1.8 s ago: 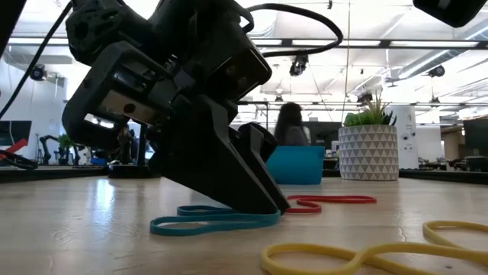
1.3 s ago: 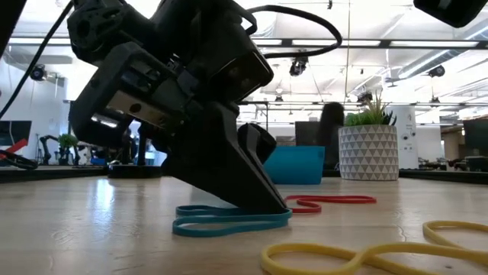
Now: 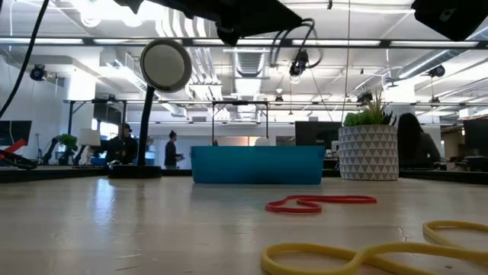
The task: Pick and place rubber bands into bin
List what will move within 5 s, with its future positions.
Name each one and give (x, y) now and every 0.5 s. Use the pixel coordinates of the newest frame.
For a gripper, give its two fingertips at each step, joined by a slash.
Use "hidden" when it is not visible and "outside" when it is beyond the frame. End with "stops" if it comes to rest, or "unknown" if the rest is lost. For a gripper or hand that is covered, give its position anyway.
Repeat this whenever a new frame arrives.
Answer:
teal rubber band: (297, 46) (283, 77) (269, 108) (258, 133) hidden hidden hidden hidden hidden hidden hidden
robot's left gripper: (299, 24)/(299, 24) (274, 80)/(274, 80) (255, 112)/(255, 112) (255, 119)/(255, 119) (254, 124)/(255, 125) (253, 121)/(257, 123) (263, 89)/(268, 89) (262, 107)/(264, 100) (255, 59)/(252, 44) outside outside
robot's right gripper: outside/(418, 9) (412, 7)/(407, 18) (407, 10)/(403, 20) (404, 10)/(400, 20) (403, 8)/(399, 18) (397, 9)/(394, 19) (396, 8)/(393, 18) (380, 54)/(378, 61) (378, 149)/(372, 152) (384, 191)/(376, 192) (372, 227)/(362, 220)

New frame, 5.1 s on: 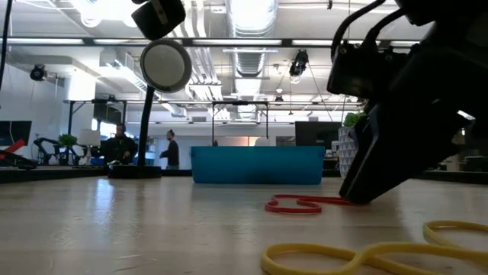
red rubber band: (313, 203) (300, 204) (295, 204) (295, 193) (296, 182) (286, 151) (273, 116) (274, 122) (275, 128) hidden hidden
robot's left gripper: outside outside (157, 4)/outside (161, 10)/outside (168, 17)/outside (174, 16)/outside (175, 15)/outside (175, 16)/outside (180, 20)/outside (186, 19)/outside (188, 29)/(184, 10)
robot's right gripper: (366, 230)/(356, 223) (329, 239)/(323, 230) (326, 246)/(325, 242) (320, 225)/(320, 225) (318, 165)/(318, 165) (293, 88)/(293, 88) (277, 75)/(277, 75) (278, 86)/(278, 86) (279, 98)/(279, 98) (277, 112)/(278, 111) (273, 112)/(280, 109)

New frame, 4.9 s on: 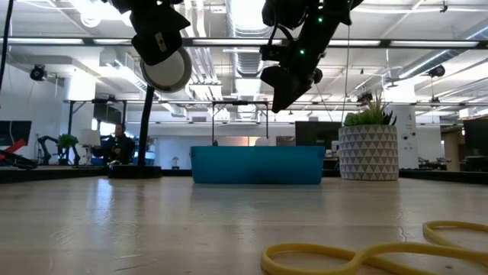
yellow rubber band: (385, 253) (385, 253) (385, 253) (385, 253) (385, 253) (385, 253) (385, 253) (385, 253) (382, 253) (427, 251) (464, 192)
robot's left gripper: (187, 22)/(182, 2) (184, 44)/(180, 26) (211, 34)/(208, 18) (226, 47)/(225, 32) (255, 4)/outside (270, 31)/outside (193, 64)/(175, 25) (144, 32)/outside (138, 22)/outside (107, 4)/outside (134, 21)/outside
robot's right gripper: (274, 113)/(281, 110) (262, 80)/(266, 77) (284, 31)/(283, 39) outside outside/(430, 10) outside outside (458, 188)/(416, 188) (445, 268)/(416, 255) outside (466, 122)/(466, 122)

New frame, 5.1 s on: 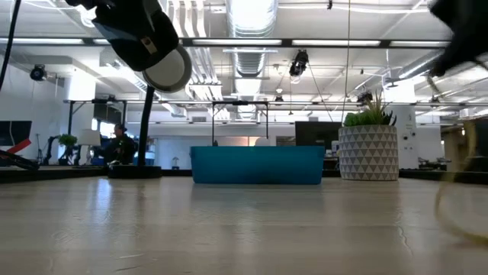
yellow rubber band: (465, 164) (346, 45) (298, 59) (274, 79) (266, 98) hidden hidden hidden hidden hidden hidden
robot's left gripper: (144, 27)/outside (163, 38)/(150, 15) outside outside outside outside outside outside outside outside outside
robot's right gripper: (437, 89)/(437, 89) (326, 3)/(326, 3) (296, 18)/(296, 18) (271, 38)/(271, 38) (264, 56)/(264, 56) (268, 90)/(268, 90) (268, 100)/(269, 100) (259, 94)/(264, 95) (277, 23)/(278, 31) outside outside

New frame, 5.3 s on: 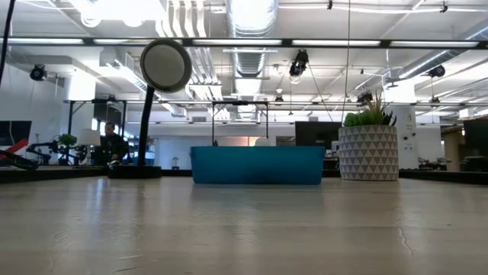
robot's left gripper: outside outside outside (182, 1)/outside (186, 3)/outside outside outside (168, 7)/outside outside outside (107, 5)/outside

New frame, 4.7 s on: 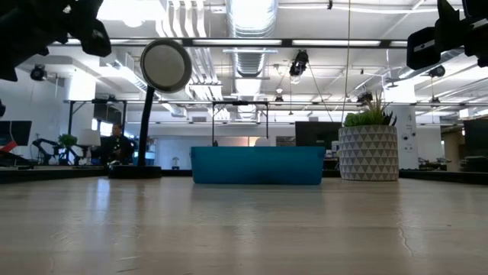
robot's left gripper: outside (103, 9)/outside (105, 20)/(91, 11) (106, 49)/(93, 40) (107, 55)/(94, 47) (101, 50)/(86, 43) (100, 62)/(86, 55) (101, 65)/(86, 58) stops
robot's right gripper: outside outside outside (412, 46)/(401, 57) (387, 64)/(380, 69) (394, 58)/(387, 62) (392, 62)/(385, 66) stops

